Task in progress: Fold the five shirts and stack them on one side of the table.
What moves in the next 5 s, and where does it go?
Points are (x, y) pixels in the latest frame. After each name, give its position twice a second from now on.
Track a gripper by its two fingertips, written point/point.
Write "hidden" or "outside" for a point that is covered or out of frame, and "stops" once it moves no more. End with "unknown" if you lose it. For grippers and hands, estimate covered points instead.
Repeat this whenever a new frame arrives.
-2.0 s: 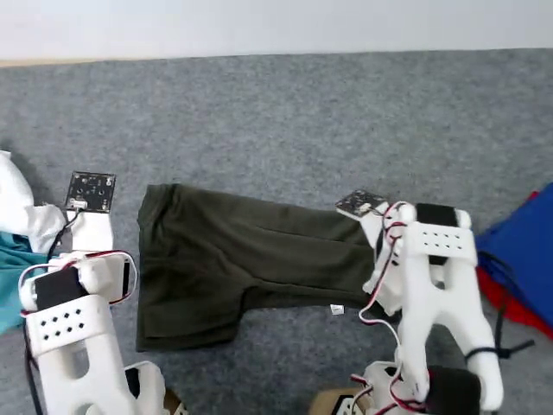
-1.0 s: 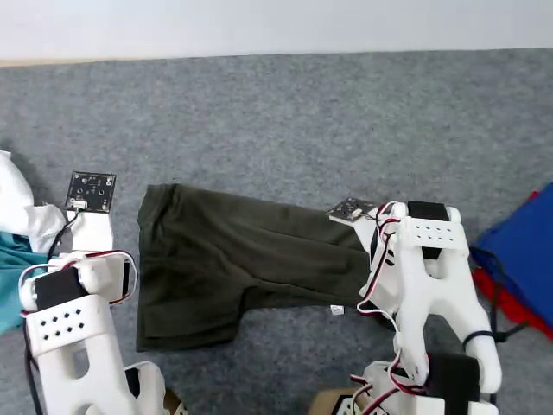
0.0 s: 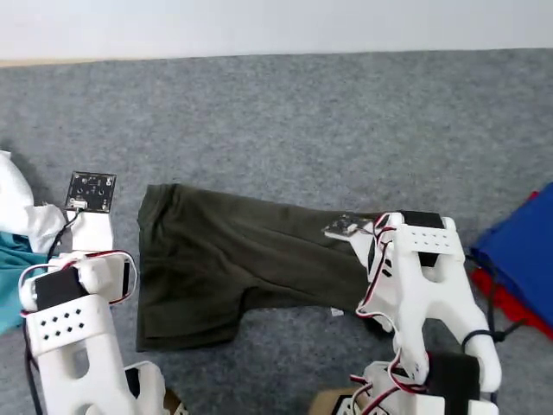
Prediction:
left gripper: (111, 292)/(121, 292) (111, 292)/(121, 292) (111, 292)/(121, 292) (111, 292)/(121, 292) (111, 292)/(121, 292) (112, 292)/(122, 293) (131, 294)/(139, 300) (158, 301)/(162, 318) (180, 301)/(181, 324) (183, 302)/(184, 310) (177, 274)/(178, 281)
right gripper: (386, 308)/(378, 320) (387, 308)/(380, 318) (387, 309)/(382, 316) (396, 274)/(391, 280) (410, 219)/(404, 225) (406, 230)/(401, 237) (400, 243)/(395, 250) (397, 249)/(392, 256) (397, 249)/(392, 256) (397, 249)/(392, 256) (398, 243)/(393, 250)

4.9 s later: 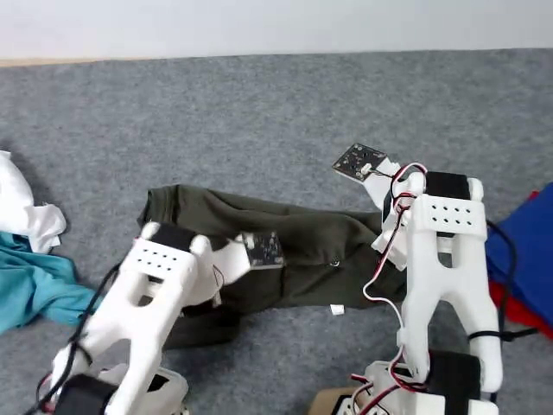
dark olive green T-shirt: (258, 262) (260, 259) (261, 243) (265, 225) (268, 219) (270, 219) (271, 218) (268, 231) (264, 243) (261, 254) (261, 255)
left gripper: (181, 284)/(181, 290) (161, 238)/(165, 244) (149, 184)/(154, 189) (147, 151)/(153, 156) (148, 146)/(154, 151) (149, 148)/(155, 153) (150, 150)/(156, 156) (139, 184)/(143, 190) (128, 218)/(129, 224) (119, 248)/(119, 256) (120, 267)/(120, 277)
right gripper: (397, 249)/(392, 256) (399, 218)/(394, 224) (400, 184)/(394, 190) (405, 153)/(399, 159) (407, 144)/(400, 150) (403, 147)/(397, 153) (399, 150)/(393, 156) (404, 179)/(398, 186) (408, 208)/(404, 215) (411, 234)/(408, 243) (412, 252)/(407, 264)

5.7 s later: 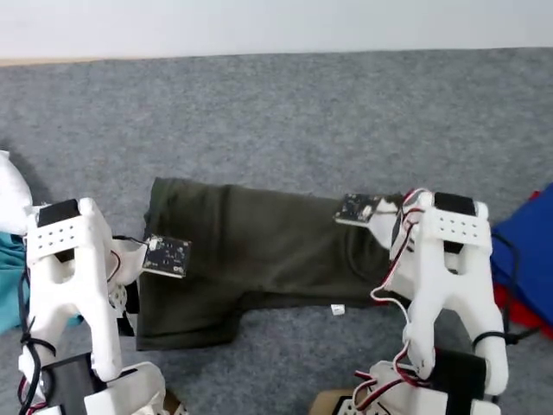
left gripper: (123, 292)/(121, 306) (131, 270)/(134, 280) (139, 248)/(148, 255) (153, 238)/(163, 243) (166, 236)/(174, 241) (167, 234)/(175, 239) (167, 234)/(175, 239) (166, 233)/(175, 238) (164, 233)/(173, 239) (165, 259)/(172, 274) (170, 292)/(170, 320)
right gripper: (412, 278)/(406, 293) (409, 256)/(399, 266) (406, 234)/(392, 239) (404, 227)/(391, 229) (403, 225)/(392, 226) (400, 218)/(391, 220) (426, 219)/(417, 221) (440, 210)/(430, 212) (456, 206)/(446, 206) (481, 226)/(470, 225) (490, 245)/(479, 245)

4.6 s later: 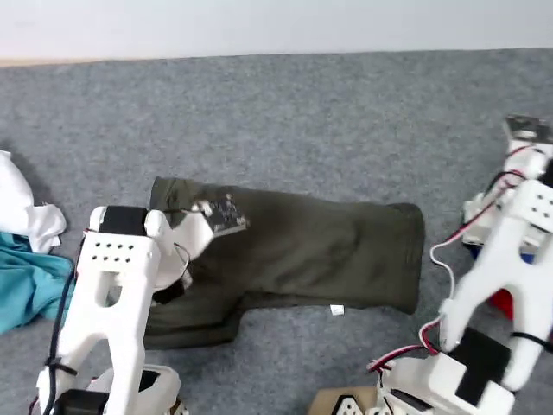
dark olive green T-shirt: (269, 258) (269, 258) (269, 258) (269, 258) (269, 256) (273, 251) (278, 246) stops
left gripper: (165, 265)/(172, 281) (171, 298)/(169, 329) (177, 313)/(175, 345) (180, 316)/(177, 346) (181, 312)/(180, 321) (180, 289)/(180, 296) (184, 260)/(184, 267) (191, 239)/(192, 246) (196, 224)/(197, 231) (191, 232)/(191, 240) (198, 230)/(197, 239)
right gripper: (486, 230)/(475, 229) (492, 249)/(480, 249) (468, 297)/(457, 299) (464, 303)/(453, 305) (464, 303)/(453, 305) (464, 303)/(453, 305) (464, 304)/(452, 306) (461, 307)/(450, 308) stops

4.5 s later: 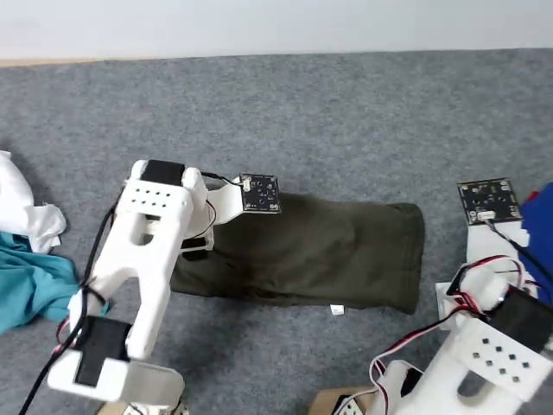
left gripper: (191, 232)/(191, 240) (198, 230)/(197, 239) (205, 229)/(204, 237) (211, 226)/(210, 237) (217, 222)/(216, 237) (215, 212)/(214, 229) (227, 225)/(224, 242) (235, 228)/(232, 245) (191, 218)/(194, 234) (164, 227)/(172, 242) (117, 250)/(130, 256)
right gripper: (459, 309)/(448, 310) (459, 309)/(448, 310) (459, 309)/(448, 310) (459, 309)/(448, 310) (459, 309)/(448, 310) (459, 309)/(448, 310) (459, 309)/(448, 310) (459, 309)/(448, 310) (459, 309)/(448, 310) (456, 312)/(444, 314) (442, 306)/(429, 306)

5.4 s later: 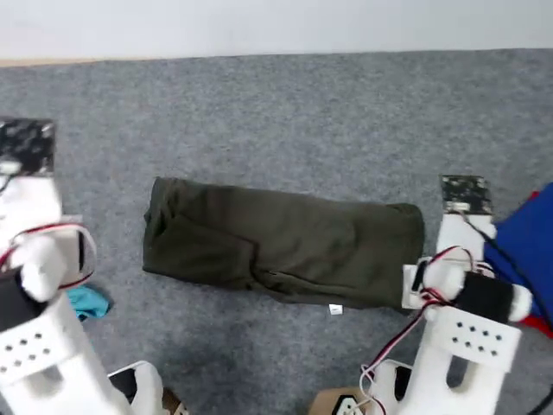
dark olive green T-shirt: (280, 242) (280, 242) (280, 242) (280, 242) (276, 242) (260, 239) (245, 237) (233, 236) (221, 235) (210, 233) (211, 234)
left gripper: (69, 269)/(87, 267) (67, 302)/(83, 300) (73, 308)/(88, 308) (74, 311)/(89, 311) (76, 317)/(91, 317) (83, 344)/(97, 344) (89, 370)/(104, 370) (92, 374)/(107, 373) (96, 377)/(111, 376) (99, 380)/(114, 380) (99, 380)/(114, 380)
right gripper: (430, 298)/(415, 297) (417, 278)/(393, 276) (405, 276)/(377, 273) (400, 275)/(374, 272) (383, 268)/(374, 268) (348, 244)/(339, 246) (312, 220)/(303, 224) (262, 221)/(255, 226) (213, 222)/(206, 229) (163, 223)/(157, 231) (204, 191)/(191, 205)

